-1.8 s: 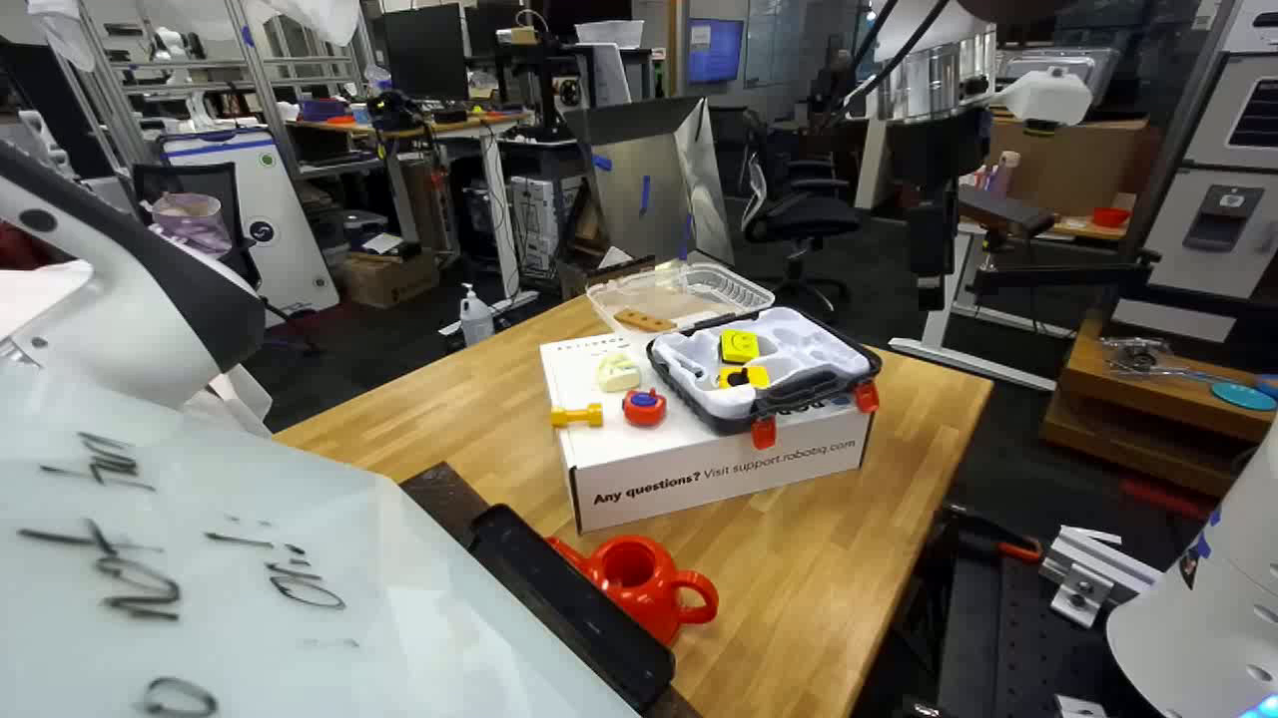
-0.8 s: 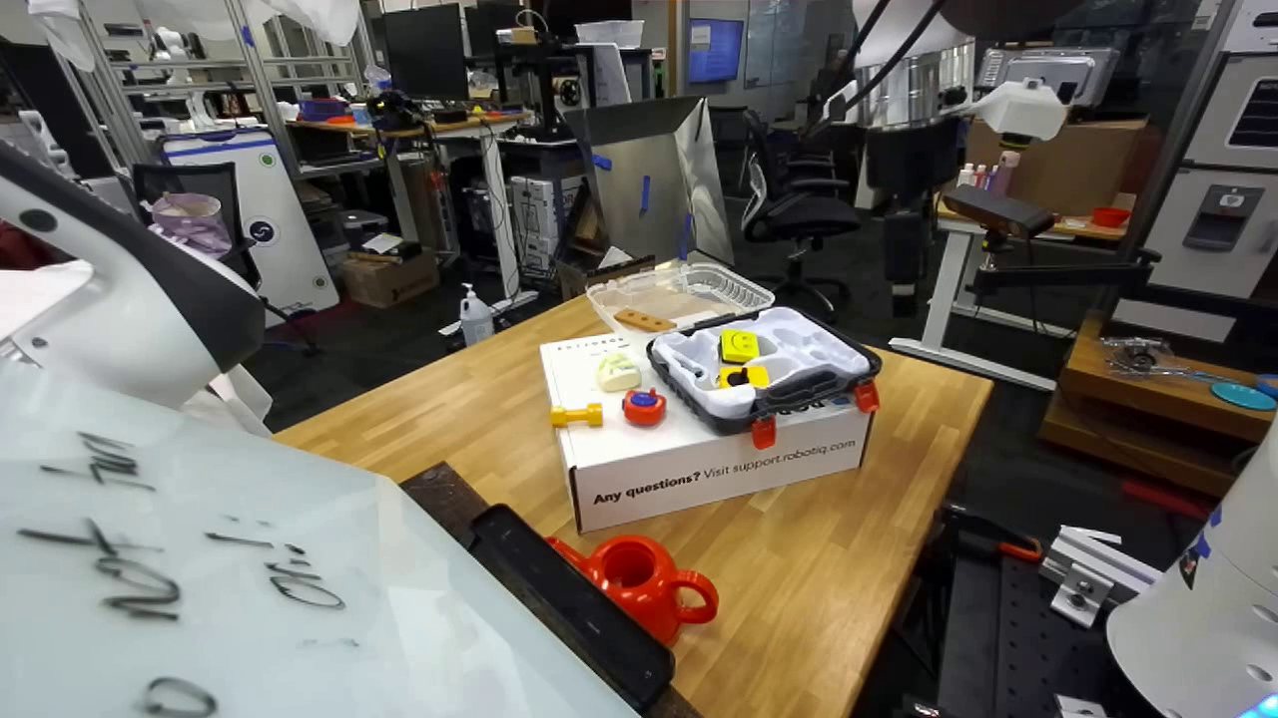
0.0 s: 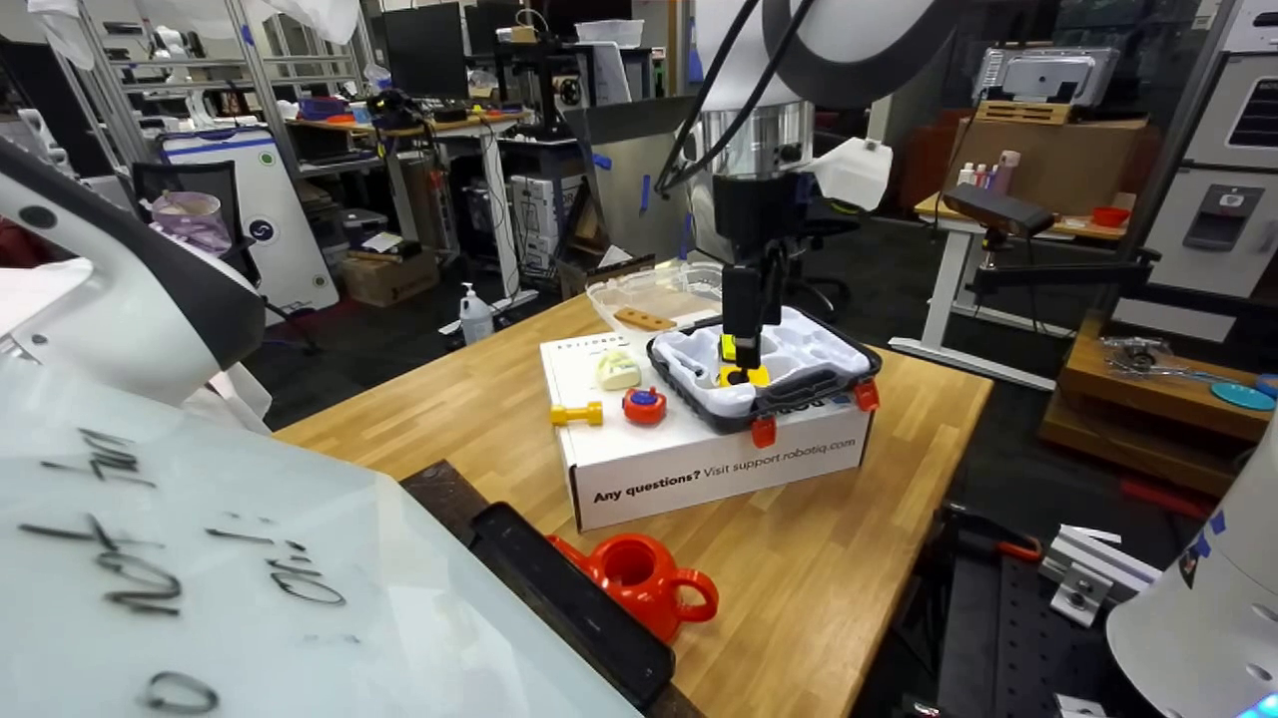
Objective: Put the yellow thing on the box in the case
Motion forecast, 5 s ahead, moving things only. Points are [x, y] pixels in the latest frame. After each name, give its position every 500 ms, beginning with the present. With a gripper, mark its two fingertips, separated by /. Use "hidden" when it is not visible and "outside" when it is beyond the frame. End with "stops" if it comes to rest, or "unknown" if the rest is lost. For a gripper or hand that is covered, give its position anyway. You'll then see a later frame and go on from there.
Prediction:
gripper: [767, 324]/[749, 364] [767, 323]/[749, 363] [727, 315]/[707, 355] [625, 319]/[612, 365] [614, 322]/[602, 367] [623, 329]/[613, 375] [600, 348]/[606, 391] [579, 355]/[589, 395] [576, 355]/[585, 396] [581, 363]/[584, 403] [568, 378]/[569, 417]

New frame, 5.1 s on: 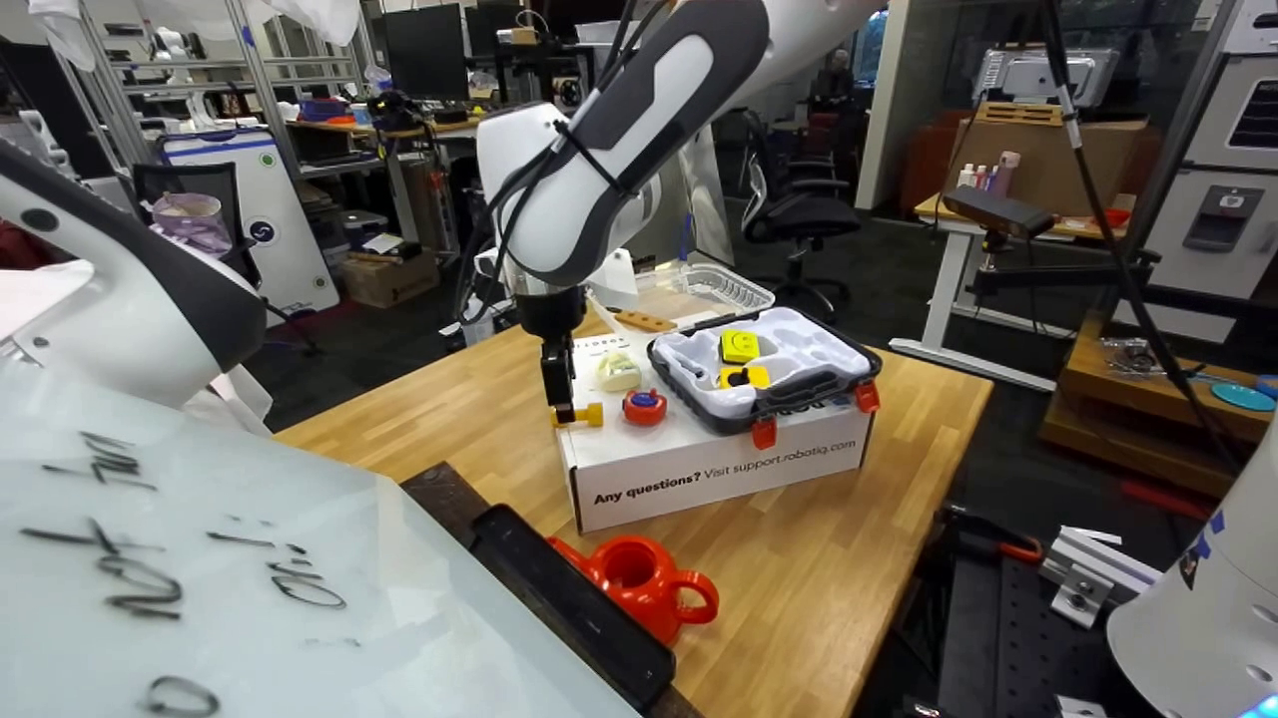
yellow toy bolt: [577, 415] [577, 415] [577, 415] [577, 414] [575, 403] [581, 336] [638, 292] [671, 296] [671, 297] [692, 286] [713, 275]
gripper: [567, 379]/[567, 418] [567, 390]/[568, 429] [576, 393]/[576, 431] [578, 406]/[578, 431] [573, 407]/[573, 415] [566, 328]/[567, 336] [641, 293]/[641, 299] [672, 297]/[669, 304] [672, 298]/[669, 304] [696, 286]/[695, 292] [712, 277]/[712, 282]

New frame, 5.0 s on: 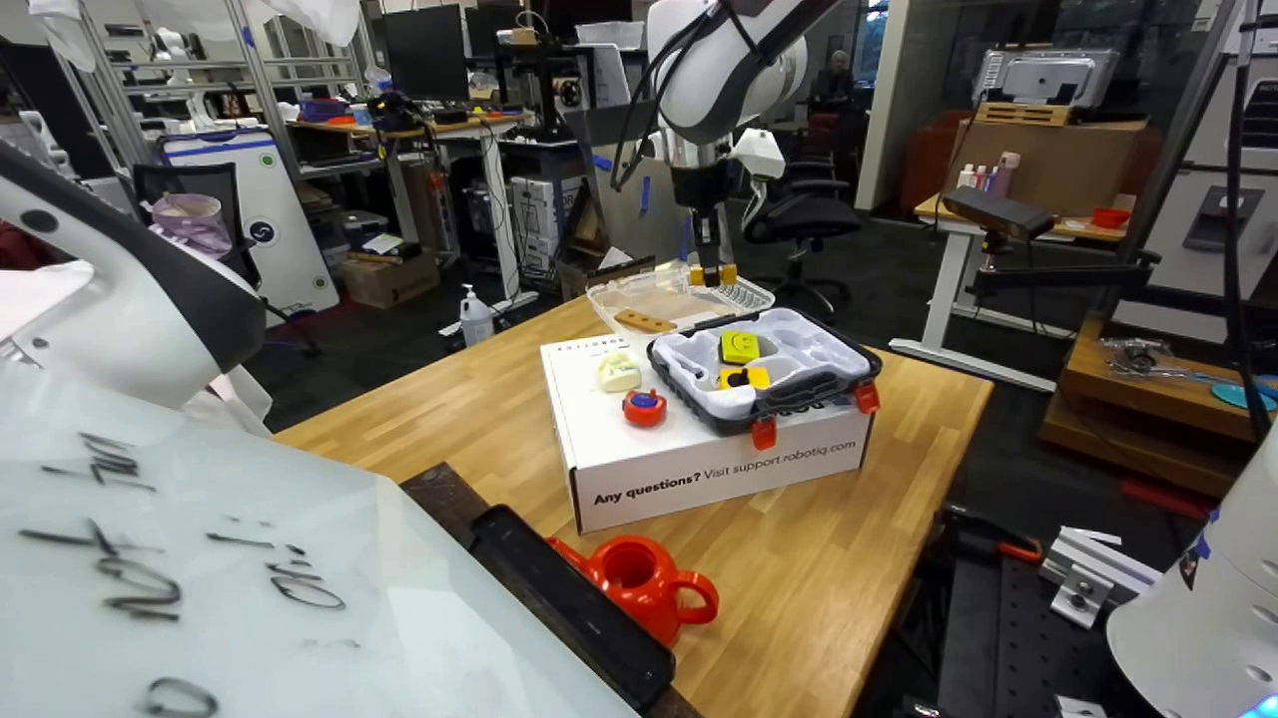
yellow toy bolt: [713, 275] [717, 275] [735, 284] [747, 296] [735, 315] [735, 315] [735, 315] [738, 317] [742, 322] stops
gripper: [712, 277]/[712, 282] [712, 277]/[713, 283] [734, 286]/[738, 291] [744, 301]/[749, 304] [729, 319]/[735, 321] [731, 320]/[737, 323] [729, 318]/[735, 321] [734, 324]/[740, 327] [741, 326]/[748, 329] [735, 320]/[757, 330] [722, 290]/[751, 306]

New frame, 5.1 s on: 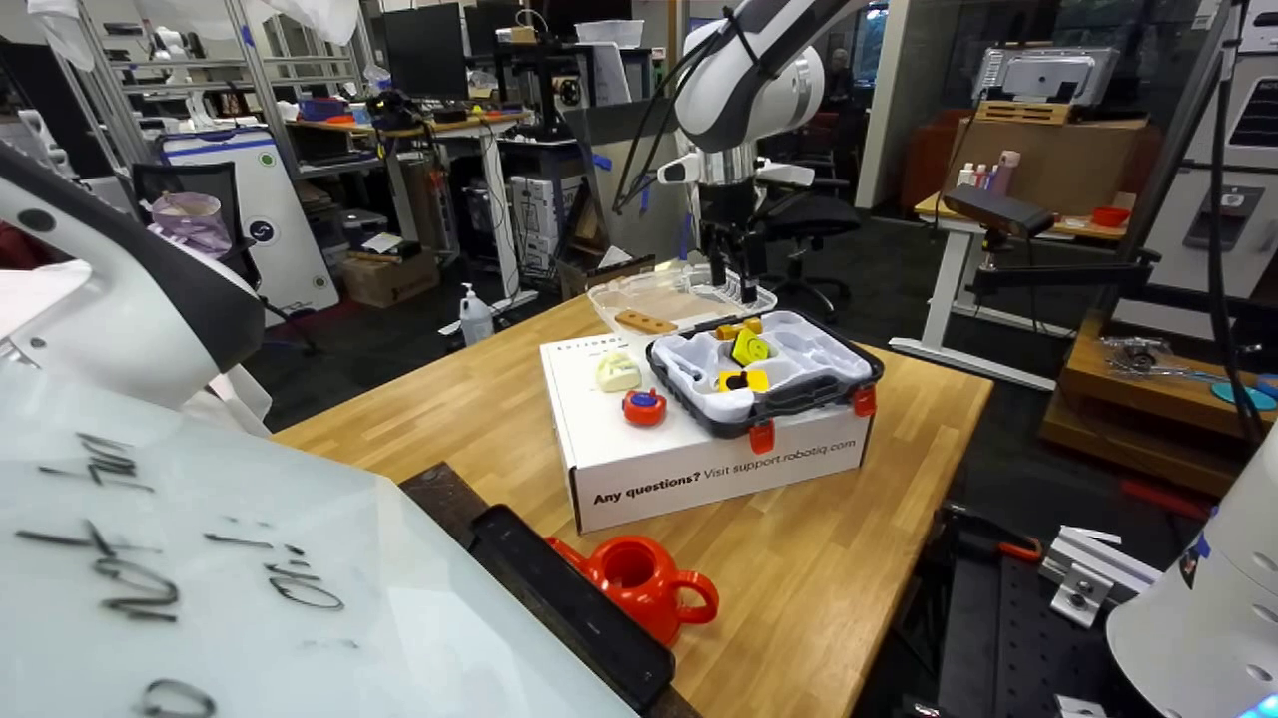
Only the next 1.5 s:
gripper: [720, 284]/[749, 300] [707, 247]/[734, 268] [699, 248]/[719, 279] [710, 276]/[718, 314]

